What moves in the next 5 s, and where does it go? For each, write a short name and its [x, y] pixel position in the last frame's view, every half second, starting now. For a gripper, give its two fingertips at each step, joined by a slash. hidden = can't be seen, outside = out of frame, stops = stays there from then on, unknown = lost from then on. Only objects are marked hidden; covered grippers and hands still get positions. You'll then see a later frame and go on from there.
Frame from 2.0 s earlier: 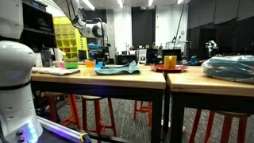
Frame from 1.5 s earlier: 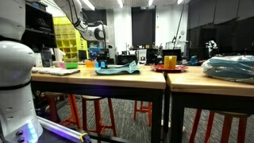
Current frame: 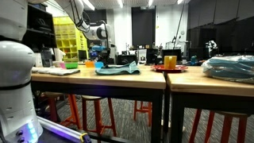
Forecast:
gripper: [107, 68]/[105, 68] [107, 68]/[104, 67] [109, 67]/[103, 66] [111, 67]/[104, 66] [110, 67]/[104, 65] [110, 68]/[104, 66] [108, 69]/[105, 67] [107, 69]/[104, 68] [105, 68]/[104, 68] [103, 68]/[103, 68] [103, 64]/[103, 64]

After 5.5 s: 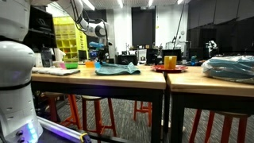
gripper: [101, 64]/[100, 64] [101, 66]/[99, 65] [108, 64]/[102, 63] [117, 60]/[110, 60] [122, 57]/[115, 59] [126, 57]/[118, 61] [129, 60]/[121, 65] [132, 61]/[124, 66] [133, 61]/[127, 67] [134, 62]/[129, 67] [135, 63]/[130, 67]

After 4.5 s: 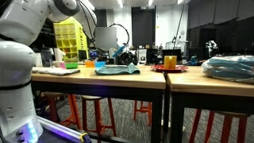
gripper: [134, 62]/[129, 67] [135, 62]/[130, 67] [136, 62]/[131, 66] [137, 60]/[132, 65] [139, 60]/[134, 65] [141, 61]/[137, 65] [142, 60]/[138, 64] stops

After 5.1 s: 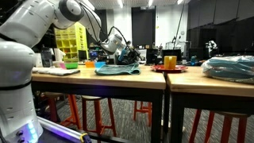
gripper: [142, 58]/[139, 63] [144, 60]/[140, 64] [143, 58]/[139, 62] [136, 60]/[131, 62] [133, 58]/[125, 60] [132, 58]/[122, 60] [134, 59]/[124, 63] [135, 63]/[125, 69] [137, 62]/[127, 68] stops

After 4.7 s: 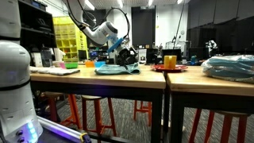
gripper: [137, 63]/[128, 69] [138, 63]/[129, 70] [139, 64]/[129, 71] [140, 64]/[131, 72] [143, 63]/[135, 71] [147, 61]/[139, 70] [150, 60]/[142, 69] [153, 60]/[145, 69] [155, 59]/[148, 68] [156, 59]/[149, 67] [148, 58]/[141, 64]

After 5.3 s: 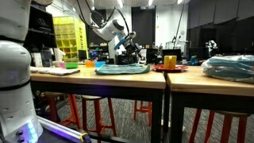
gripper: [141, 58]/[133, 63] [131, 61]/[123, 63] [128, 59]/[120, 60] [129, 58]/[121, 59] [129, 58]/[121, 59] [130, 59]/[122, 60] [135, 58]/[128, 61] [141, 59]/[133, 63] [144, 61]/[137, 64] [147, 59]/[140, 63] [147, 60]/[139, 64]

